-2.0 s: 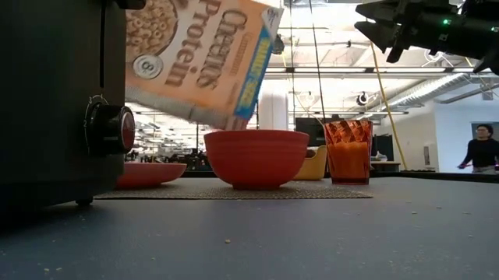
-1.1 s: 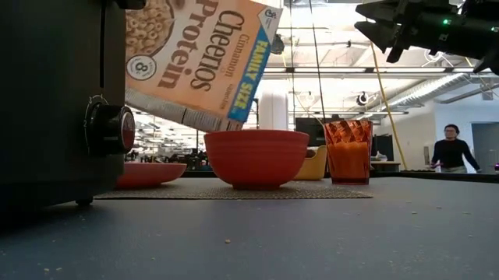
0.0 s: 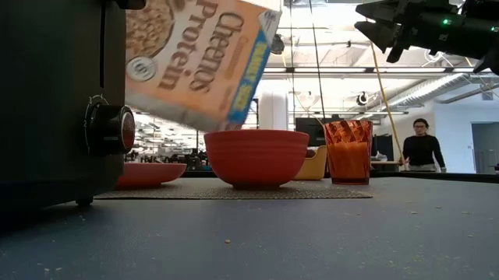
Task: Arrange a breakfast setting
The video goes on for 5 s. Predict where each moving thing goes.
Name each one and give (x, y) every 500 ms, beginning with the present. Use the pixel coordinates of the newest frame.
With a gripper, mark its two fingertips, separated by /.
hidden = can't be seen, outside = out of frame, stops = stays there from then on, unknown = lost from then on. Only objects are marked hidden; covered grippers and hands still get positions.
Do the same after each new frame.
Cheerios Protein cereal box: (185, 55) (192, 51) (189, 49) (189, 44) (200, 20) (212, 4) hidden (254, 2) (284, 2) (287, 2) (291, 2)
robot's left gripper: (124, 33)/(119, 15) (127, 31)/(123, 12) (125, 33)/(120, 14) (123, 26)/(118, 7) (133, 9)/outside outside outside outside outside outside outside
robot's right gripper: (357, 10)/(356, 25) (357, 10)/(356, 24) (357, 10)/(356, 24) (356, 12)/(355, 26) (356, 11)/(355, 26) (356, 11)/(355, 26) (356, 7)/(353, 24) outside/(349, 16) outside outside outside

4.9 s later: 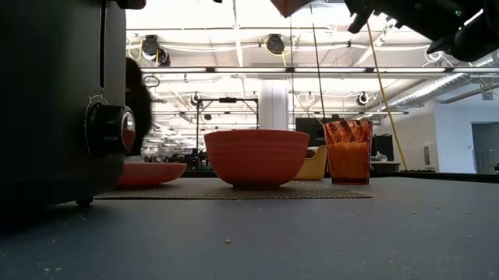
Cheerios Protein cereal box: (290, 2) (293, 3) (293, 3) (301, 5) (315, 11) (337, 21) (354, 37) (358, 64) (364, 80) (369, 96) (371, 107)
robot's left gripper: outside outside outside (266, 4)/outside (252, 40)/(264, 19) (246, 51)/(257, 32) stops
robot's right gripper: outside outside outside outside outside (359, 24)/(360, 27) (377, 51)/(380, 52) (381, 79)/(384, 80) (392, 92)/(395, 93) (398, 109)/(401, 109) (402, 114)/(406, 115)

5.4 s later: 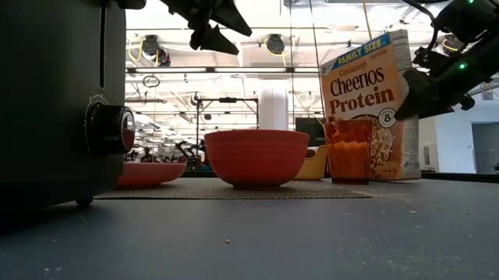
robot's left gripper: (246, 51)/(257, 31) (246, 51)/(257, 31) (246, 50)/(257, 31) (246, 50)/(257, 31) (246, 51)/(257, 31) (246, 51)/(257, 31) (246, 51)/(257, 31) (246, 51)/(257, 31) (246, 51)/(257, 31) (247, 48)/(258, 28) (229, 28)/outside
robot's right gripper: (399, 114)/(409, 116) (395, 113)/(412, 116) (395, 113)/(412, 116) (393, 112)/(415, 117) (382, 99)/(402, 105) (375, 84)/(393, 88) (370, 61)/(389, 65) (370, 41)/(390, 46) (374, 23)/(395, 33) outside/(388, 5) outside

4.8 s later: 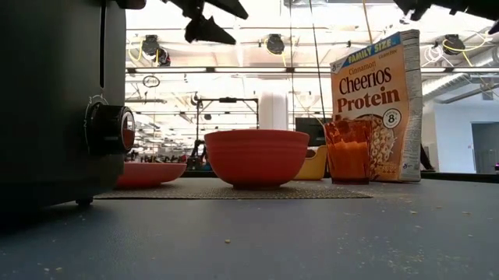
robot's left gripper: (243, 39)/(254, 14) (198, 5)/outside outside outside outside outside outside outside outside outside outside
robot's right gripper: outside outside outside/(366, 10) stops

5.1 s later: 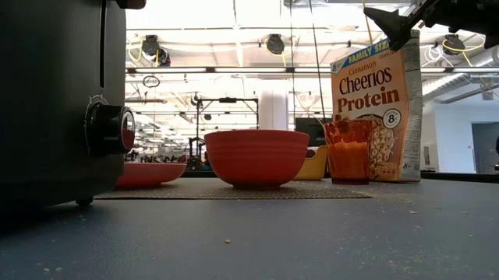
slice of toast: hidden (131, 12) (140, 60) (130, 99) (120, 138) (120, 157) (119, 163) hidden hidden hidden hidden
robot's left gripper: outside outside (140, 35)/(140, 33) (150, 70)/(150, 68) (121, 110)/(122, 108) (124, 148)/(124, 147) (122, 152)/(124, 150) (128, 155)/(133, 144) (198, 116)/(205, 103) (278, 72)/(283, 58) (311, 99)/(317, 89)

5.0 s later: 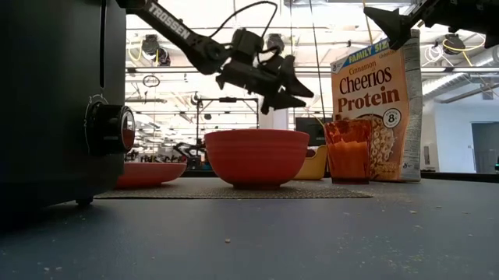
robot's left gripper: (311, 99)/(317, 89) (314, 108)/(322, 101) (303, 120)/(318, 113) (306, 135)/(324, 128) (299, 132)/(318, 122) (296, 125)/(315, 115) (300, 144)/(320, 133) (303, 142)/(324, 132) (306, 143)/(327, 134) (306, 146)/(326, 143) (307, 148)/(324, 147)

